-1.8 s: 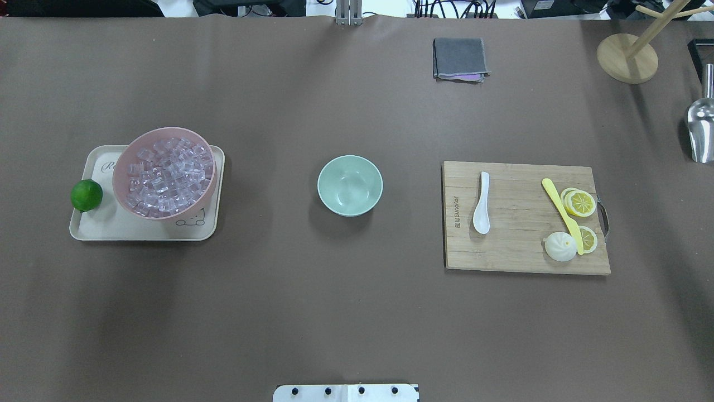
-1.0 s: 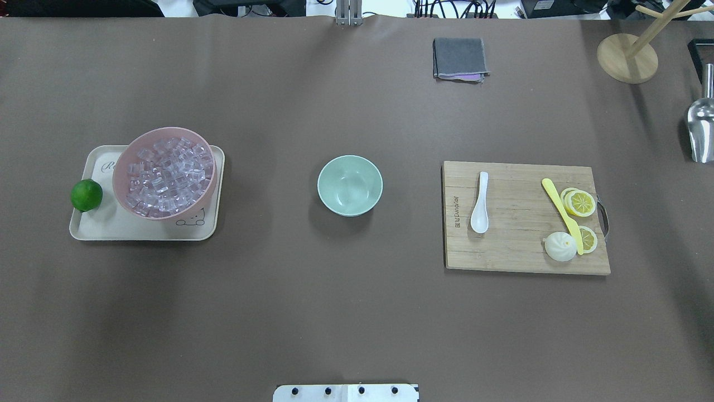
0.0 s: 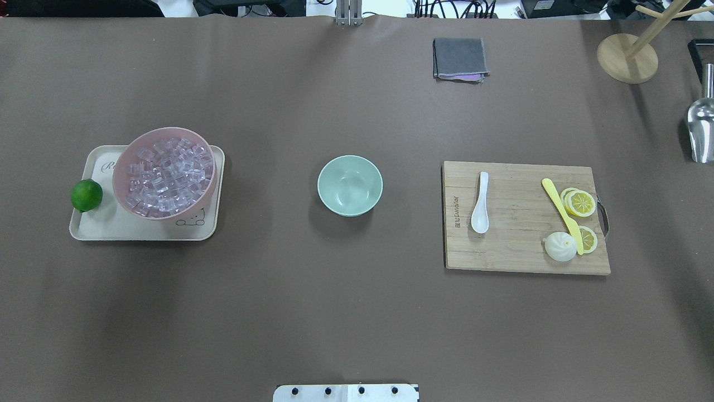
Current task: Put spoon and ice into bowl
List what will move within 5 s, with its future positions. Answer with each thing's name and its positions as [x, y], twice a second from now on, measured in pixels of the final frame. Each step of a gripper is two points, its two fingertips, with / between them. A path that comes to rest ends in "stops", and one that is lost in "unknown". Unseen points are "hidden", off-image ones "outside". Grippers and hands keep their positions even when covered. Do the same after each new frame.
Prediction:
robot's left gripper: outside outside outside outside outside outside/[13, 112] [34, 110]/[76, 113] [100, 130]/[139, 138] [124, 143]/[162, 153] [135, 144]/[173, 152] [135, 145]/[173, 153]
robot's right gripper: outside outside outside outside [690, 158]/outside [622, 150]/[663, 150] [571, 155]/[612, 156] [529, 169]/[570, 169] [494, 195]/[533, 197] [473, 199]/[508, 201] [472, 197]/[492, 199]

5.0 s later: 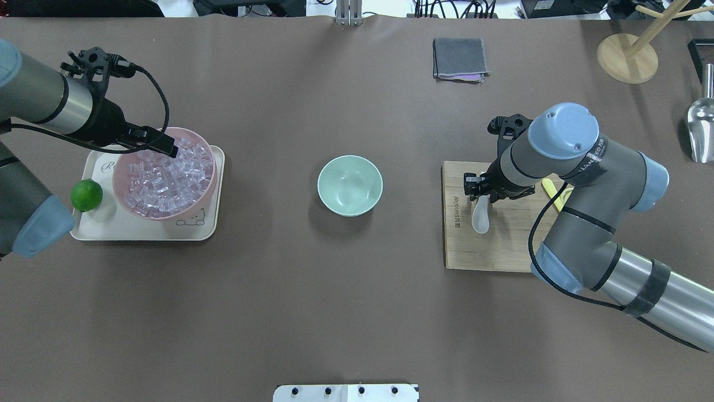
white ceramic spoon: [481, 204] [475, 204] [469, 201] [464, 196] [465, 194] [464, 194] [460, 191] [427, 178] [391, 166] [372, 166] [359, 171]
robot's left gripper: [135, 145]/[173, 153] [140, 151]/[178, 158] [156, 162]/[191, 174] [148, 170]/[182, 180] [143, 185]/[179, 188] [151, 203]/[188, 197] [152, 207]/[189, 199] stops
robot's right gripper: [472, 197]/[493, 199] [474, 196]/[480, 197] [461, 188]/[468, 189] [461, 184]/[468, 185] [462, 182]/[469, 184] [462, 182]/[469, 183] [461, 178]/[468, 180] [428, 164]/[435, 167] [395, 151]/[401, 155] [375, 150]/[381, 154] [368, 155]/[374, 159]

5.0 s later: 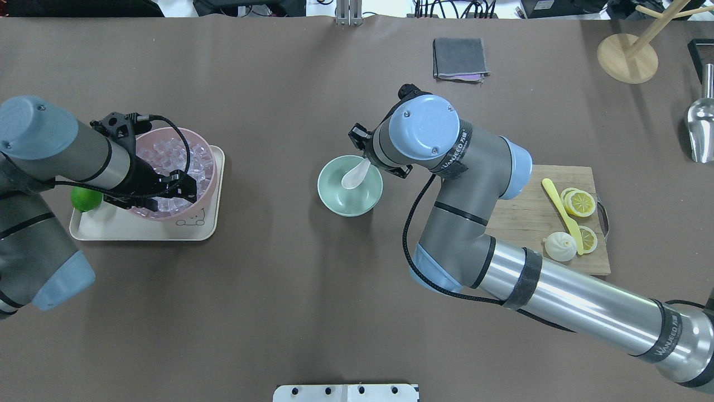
robot's left gripper: [157, 205]/[193, 198] [157, 206]/[193, 199] [158, 206]/[192, 199] [166, 205]/[187, 201] [167, 204]/[189, 199] [179, 191]/[201, 186] [239, 159]/[261, 154] [299, 164]/[321, 161] [327, 174]/[354, 171] [282, 162]/[325, 158] [158, 138]/[203, 144]
robot's right gripper: [368, 155]/[374, 160] [359, 149]/[374, 160] [355, 137]/[387, 163] [362, 134]/[395, 161] [369, 134]/[403, 162] [410, 127]/[446, 154] [466, 120]/[503, 144] [528, 115]/[569, 133] [563, 113]/[605, 128] [595, 122]/[637, 133] [636, 120]/[678, 128]

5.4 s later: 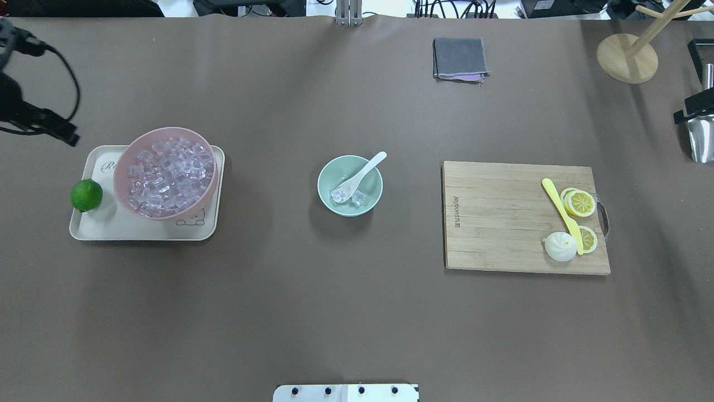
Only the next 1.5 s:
robot's left gripper: [27, 127]/[72, 142] outside outside outside
robot's right gripper: [679, 119]/outside outside outside outside

